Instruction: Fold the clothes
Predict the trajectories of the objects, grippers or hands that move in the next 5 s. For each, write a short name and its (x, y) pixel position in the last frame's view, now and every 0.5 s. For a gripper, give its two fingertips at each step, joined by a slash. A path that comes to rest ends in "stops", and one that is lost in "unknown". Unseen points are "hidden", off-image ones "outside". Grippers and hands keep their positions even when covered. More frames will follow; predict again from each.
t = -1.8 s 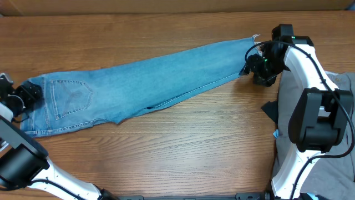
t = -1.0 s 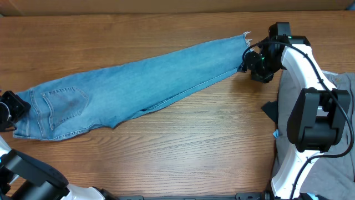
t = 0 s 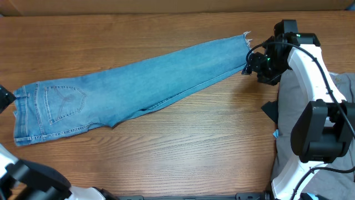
blue jeans: (125, 91) (125, 91) (125, 91) (149, 91) (157, 91) (143, 91) (123, 94) (118, 98) (116, 99) (116, 99) (125, 100)
robot's left gripper: outside/(12, 96) (22, 117)/(32, 104) (36, 114)/(49, 103) (50, 124)/(64, 115) (67, 126)/(78, 117) (28, 110)/(44, 95) (2, 101)/(26, 81) (9, 105)/(32, 85) (31, 107)/(50, 91) (76, 103)/(93, 94) (70, 111)/(91, 101)
robot's right gripper: (243, 73)/(258, 80) (242, 54)/(256, 62) (239, 55)/(255, 63) (267, 69)/(267, 69) (282, 59)/(282, 59) (209, 36)/(209, 36) (96, 67)/(97, 67) (99, 101)/(112, 97) (190, 74)/(207, 77) (177, 107)/(191, 106) (197, 110)/(198, 110)

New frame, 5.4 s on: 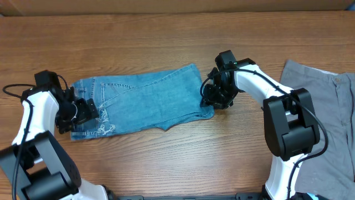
blue jeans: (141, 103) (141, 103) (144, 104) (129, 91) (135, 92) (137, 93) (137, 93) (137, 94) (136, 95) (136, 97) (142, 98)
robot's left gripper: (76, 126)/(98, 115) (72, 132)/(90, 119) (89, 128)/(90, 127) (83, 81)/(83, 80) (140, 84)/(143, 83) (117, 78)/(145, 71) (108, 94)/(117, 91) (113, 115)/(121, 112) (109, 122)/(122, 119) (87, 106)/(114, 96) (109, 117)/(129, 107)
robot's right gripper: (202, 106)/(210, 108) (201, 106)/(212, 108) (203, 108)/(213, 109) (212, 91)/(225, 93) (212, 90)/(225, 93) (208, 88)/(222, 90) (169, 89)/(184, 84) (172, 99)/(173, 99) (169, 84)/(179, 83) (165, 108)/(165, 108) (172, 104)/(181, 104)

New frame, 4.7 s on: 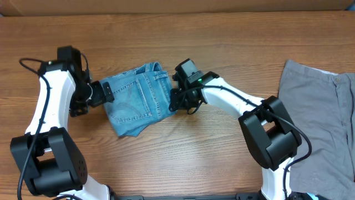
blue jeans: (139, 98) (144, 97) (125, 87) (77, 64) (73, 63) (74, 63) (70, 62) (63, 60) stops
robot's left gripper: (88, 112)/(113, 101) (119, 110)/(132, 102) (129, 94)/(130, 94) (61, 71)/(62, 69) (65, 87)/(67, 66) (48, 77)/(64, 61) (99, 69)/(99, 69) (87, 65)/(96, 63) (55, 46)/(85, 40) (64, 86)/(103, 90) (69, 100)/(106, 102)
robot's right gripper: (173, 106)/(175, 106) (172, 104)/(182, 104) (190, 91)/(200, 92) (204, 93)/(215, 95) (205, 96)/(216, 99) (210, 85)/(223, 87) (212, 81)/(225, 82) (214, 85)/(226, 86) (217, 74)/(231, 75) (269, 89)/(305, 76) (274, 108)/(309, 96)

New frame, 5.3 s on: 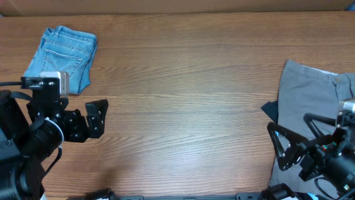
robot's left gripper: (69, 100)/(106, 101) (69, 96)/(104, 94) (73, 91)/(104, 87) (78, 89)/(106, 83) (80, 90)/(107, 83) (80, 90)/(107, 83) (79, 90)/(107, 84) (79, 65)/(118, 73) (98, 112)/(130, 118) (103, 115)/(133, 120) (103, 115)/(133, 120)
robot's right gripper: (269, 124)/(303, 115) (268, 126)/(302, 118) (274, 109)/(311, 102) (251, 92)/(282, 90) (245, 114)/(271, 109) (241, 117)/(267, 112) stops

